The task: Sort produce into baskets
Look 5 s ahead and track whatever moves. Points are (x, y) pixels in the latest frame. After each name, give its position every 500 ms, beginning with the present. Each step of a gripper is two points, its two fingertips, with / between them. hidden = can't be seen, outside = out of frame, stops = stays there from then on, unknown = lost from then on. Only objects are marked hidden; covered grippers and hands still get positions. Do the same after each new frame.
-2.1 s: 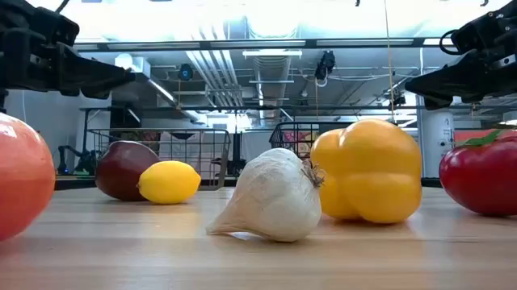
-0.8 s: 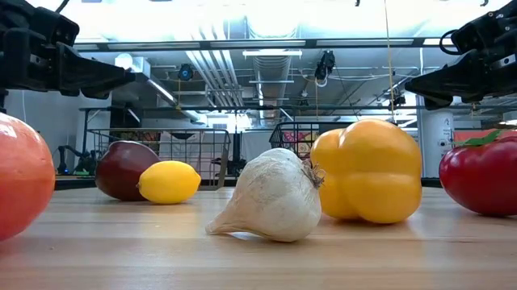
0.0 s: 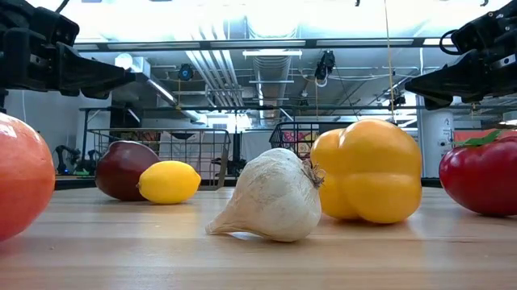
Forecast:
robot's left gripper: (133, 78)/(124, 75) (133, 78)/(124, 75) (134, 75)/(124, 71) (131, 33)/(121, 17) (135, 41)/(125, 26) (138, 44)/(130, 29) (158, 32)/(152, 17) (179, 59)/(179, 50) (183, 58)/(183, 49) (183, 59)/(183, 49) (186, 64)/(186, 55)
robot's right gripper: (412, 97)/(408, 98) (412, 97)/(408, 99) (406, 94)/(403, 96) (399, 65)/(397, 70) (404, 42)/(401, 49) (375, 44)/(373, 48) (371, 79)/(371, 82) (393, 130)/(390, 130) (375, 160)/(368, 157) (378, 195)/(371, 187) (375, 181)/(370, 176)

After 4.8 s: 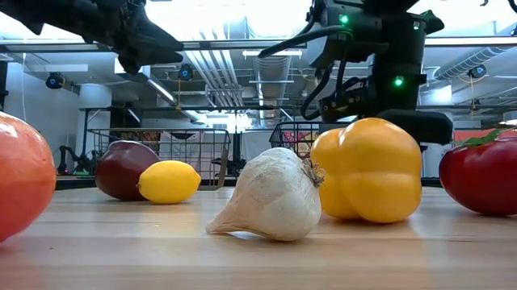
robot's left gripper: (183, 60)/(184, 50) (187, 67)/(188, 58) (191, 55)/(192, 46) (189, 58)/(190, 47) (187, 59)/(187, 45) (176, 57)/(172, 37) (161, 72)/(158, 54) (132, 119)/(125, 115) (146, 117)/(128, 119) (145, 130)/(129, 133) (143, 138)/(127, 142)
robot's right gripper: (381, 196)/(375, 190) (347, 123)/(345, 125) (325, 90)/(330, 92) (328, 137)/(335, 137) (322, 113)/(329, 114) (321, 57)/(324, 65) (327, 64)/(327, 70) (334, 73)/(334, 81) (333, 73)/(333, 80) (336, 83)/(335, 89) (336, 83)/(335, 89)

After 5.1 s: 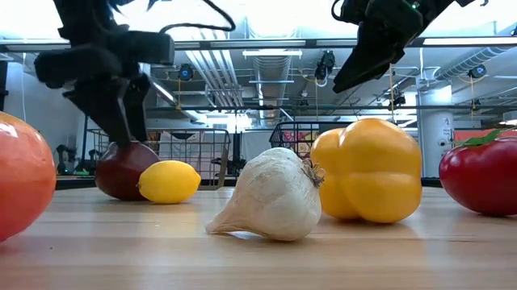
dark red mango: (129, 171) (131, 171) (132, 171) (131, 171) (131, 171) (130, 171) (139, 153) (162, 81) (169, 93) (173, 125) (174, 133)
robot's left gripper: (142, 143)/(125, 149) (138, 158)/(124, 167) (138, 161)/(126, 171) (138, 163)/(124, 174) (141, 160)/(127, 174) (137, 181)/(119, 202) (140, 170)/(127, 185) (158, 100)/(156, 101) (170, 100)/(180, 99) (165, 134)/(173, 137) (167, 141)/(174, 145)

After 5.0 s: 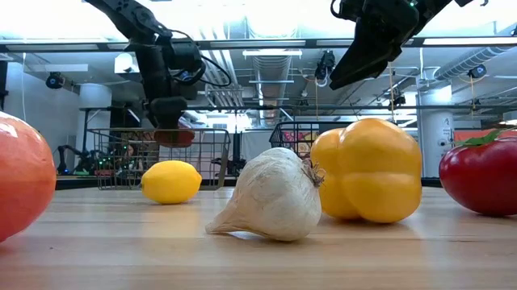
dark red mango: (174, 133) (176, 172) stops
robot's left gripper: (167, 141)/(174, 145) (169, 140)/(177, 144) (172, 113)/(182, 109) (167, 81)/(169, 65) (124, 87)/(114, 56) (115, 113)/(104, 95) (116, 111)/(106, 110) (122, 106)/(114, 112) (125, 105)/(118, 111) stops
robot's right gripper: (332, 79)/(332, 86) (332, 79)/(332, 86) (329, 57)/(329, 68) (355, 33)/(350, 49) (452, 41)/(444, 64) (495, 63)/(496, 77) (507, 93)/(505, 100) (475, 92)/(470, 101) (481, 101)/(470, 111) (490, 129)/(478, 131) (499, 160)/(486, 160)

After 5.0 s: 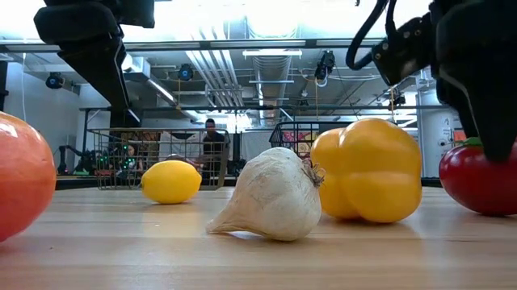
red tomato with green stem: (490, 175) (490, 175) (489, 175) (477, 163) (411, 94) (301, 12) (280, 4) (278, 11) (277, 13) (277, 10) (277, 7)
robot's left gripper: (125, 105)/(121, 109) (126, 105)/(122, 109) (127, 105)/(124, 108) (130, 105)/(128, 107) (164, 94)/(158, 87) (230, 48)/(227, 19) (228, 5)/outside (237, 25)/outside (277, 29)/outside (312, 13)/outside (314, 2)/outside
robot's right gripper: (499, 160)/(486, 160) (504, 193)/(490, 188) (502, 194)/(488, 189) (498, 185)/(485, 183) (393, 96)/(396, 116) outside/(277, 19) outside/(268, 6) (268, 15)/(269, 15) (267, 15)/(268, 15) (270, 9)/(265, 15) (269, 7)/(264, 13)

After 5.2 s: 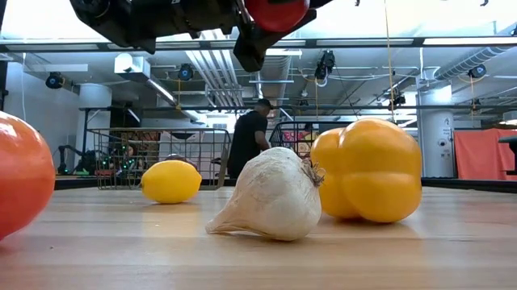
red tomato with green stem: (277, 6) (276, 11) (275, 15) (250, 31) (219, 56) (169, 115) (150, 146) (136, 169) (131, 173) stops
robot's left gripper: (314, 4)/outside (312, 22)/outside (308, 22)/outside (290, 32)/outside (233, 79)/(244, 59) (166, 135)/(183, 130) (157, 152)/(174, 151) (150, 148)/(170, 151) (181, 100)/(194, 88) (163, 66)/(152, 29) (153, 123)/(145, 104)
robot's right gripper: (270, 7)/(265, 15) (273, 12)/(272, 18) (277, 21)/(277, 16) (279, 23)/(281, 15) (289, 19)/(297, 16) (292, 51)/(302, 45) (294, 57)/(304, 51) (294, 57)/(304, 51) (293, 52)/(300, 58) (292, 49)/(301, 59) (346, 73)/(337, 90)

